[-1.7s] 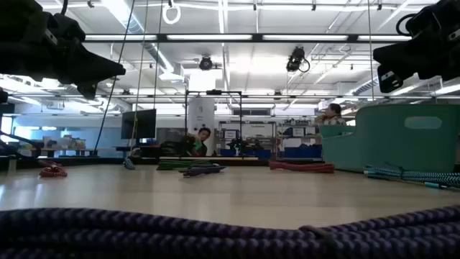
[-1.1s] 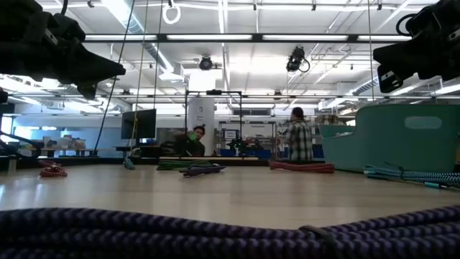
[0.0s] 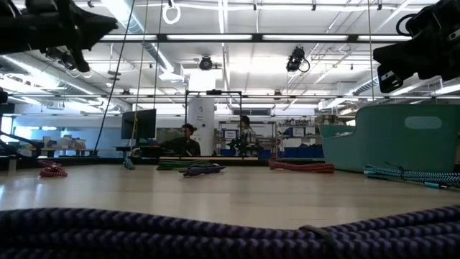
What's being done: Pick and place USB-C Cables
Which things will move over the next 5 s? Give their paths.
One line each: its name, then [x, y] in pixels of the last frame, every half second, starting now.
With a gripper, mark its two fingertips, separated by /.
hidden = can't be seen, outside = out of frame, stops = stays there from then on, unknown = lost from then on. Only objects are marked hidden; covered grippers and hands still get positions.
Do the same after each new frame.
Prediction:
purple cable bundle: [202, 170] [202, 170] [202, 170] [202, 170] [218, 169] [267, 124] [330, 50] [341, 84] [345, 106] hidden hidden
robot's left gripper: [119, 25]/[119, 22] [146, 55]/[147, 52] [204, 95]/[205, 95] [199, 158]/[209, 155] [215, 177]/[225, 176] [288, 81]/[289, 80] [334, 41]/[334, 39] [353, 78]/[354, 77] [345, 101]/[350, 99] [334, 98]/[340, 97] [317, 80]/[322, 76]

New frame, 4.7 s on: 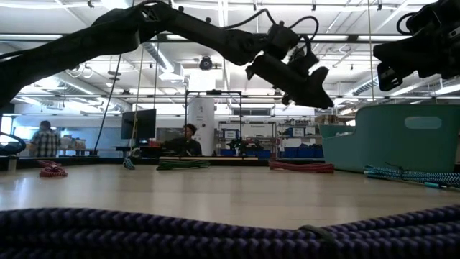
green cable bundle: [183, 165] [183, 165] [183, 165] [183, 165] [195, 165] [203, 165] [203, 165] [204, 165] [245, 136] [297, 99] [329, 102]
robot's left gripper: [329, 107]/[335, 106] [291, 78]/[295, 74] [207, 133]/[211, 132] [163, 170]/[170, 172] [186, 152]/[196, 151] [217, 156]/[227, 155] [203, 158]/[216, 159] [203, 166]/[216, 168] [213, 169]/[215, 170] [292, 109]/[293, 108] [352, 65]/[354, 62]
robot's right gripper: [373, 51]/[372, 53] [373, 49]/[372, 50] [373, 49]/[372, 50] [373, 49]/[372, 50] [373, 48]/[372, 49] [373, 49]/[372, 50] [373, 48]/[372, 49] [367, 18]/[366, 19] outside outside outside

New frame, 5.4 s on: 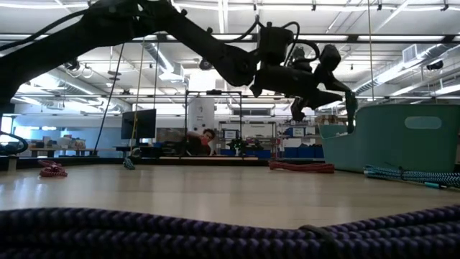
light blue cable bundle: [129, 164] [129, 164] [129, 164] [129, 164] [129, 164] [129, 164] [132, 164] [229, 108] [320, 59] [351, 106] hidden
robot's left gripper: [344, 97]/[350, 89] [339, 79]/[345, 67] [248, 90]/[255, 85] [208, 99]/[214, 99] [147, 126]/[159, 127] [121, 161]/[145, 160] [128, 170]/[135, 170] [223, 107]/[224, 106] [331, 55]/[332, 53] [354, 102]/[357, 99] [350, 113]/[358, 102]
robot's right gripper: outside outside outside [361, 3]/[361, 4] [356, 8]/[356, 8] [344, 4]/[344, 4] [342, 7]/[342, 7] outside outside stops

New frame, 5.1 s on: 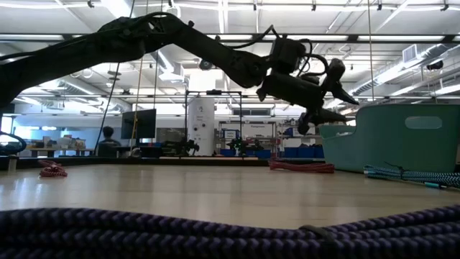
robot's left gripper: [348, 117]/[358, 102] [299, 92]/[309, 84] [281, 87]/[288, 84] [224, 83]/[229, 76] [204, 96]/[207, 90] [206, 89]/[207, 81] [209, 87]/[211, 79] [219, 80]/[222, 72] [224, 82]/[229, 74] [223, 86]/[229, 78] [226, 82]/[233, 74]
robot's right gripper: outside outside outside [374, 7]/[374, 7] outside outside outside outside [373, 60]/[376, 61] [366, 125]/[368, 125] [358, 129]/[366, 128]

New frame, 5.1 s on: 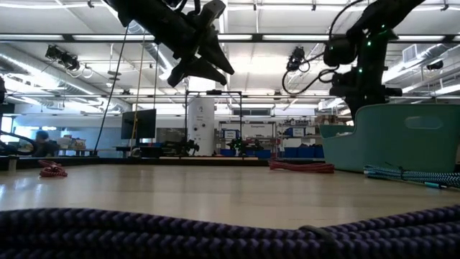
teal and black braided cable bundle: [417, 177] [417, 177] [417, 177] [415, 177] [402, 155] [362, 63] [329, 63] [378, 108] hidden hidden hidden
robot's left gripper: [226, 82]/[233, 74] [229, 78]/[233, 69] [212, 89]/[214, 81] [209, 92]/[210, 84] [211, 92]/[213, 85] [216, 91]/[219, 84] [225, 83]/[229, 76] [225, 84]/[229, 76] [225, 84]/[229, 76] [225, 84]/[229, 76] [203, 94]/[207, 85]
robot's right gripper: [356, 126]/[366, 126] [314, 78]/[324, 85] [416, 105]/[428, 109] [410, 173]/[434, 173] [427, 182]/[430, 182] [336, 57]/[337, 59] [327, 64]/[328, 65] [379, 113]/[380, 113] [395, 140]/[398, 139] [400, 146]/[410, 145] [329, 101]/[339, 105]

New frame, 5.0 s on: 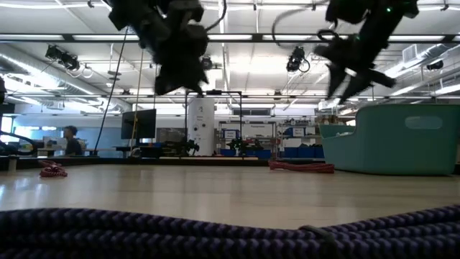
red and white braided cable bundle: [52, 170] [52, 170] [52, 170] [71, 162] [162, 116] [240, 51] [281, 24] [321, 63] [376, 109] hidden hidden
robot's left gripper: [203, 94]/[207, 85] [97, 104]/[105, 104] [31, 136]/[53, 139] [42, 174]/[60, 173] [177, 113]/[178, 112] [248, 49]/[249, 48] [289, 22]/[290, 20] [263, 68]/[270, 58] [232, 94]/[241, 87] [233, 91]/[242, 84] [206, 100]/[213, 96]
robot's right gripper: [329, 101]/[339, 105] [269, 47]/[272, 60] [270, 45]/[269, 62] [278, 37]/[275, 52] [296, 30]/[294, 44] [306, 14]/[307, 27] outside/[280, 15] [316, 39]/[316, 40] [368, 101]/[368, 101] [372, 140]/[375, 140] [348, 128]/[356, 130]

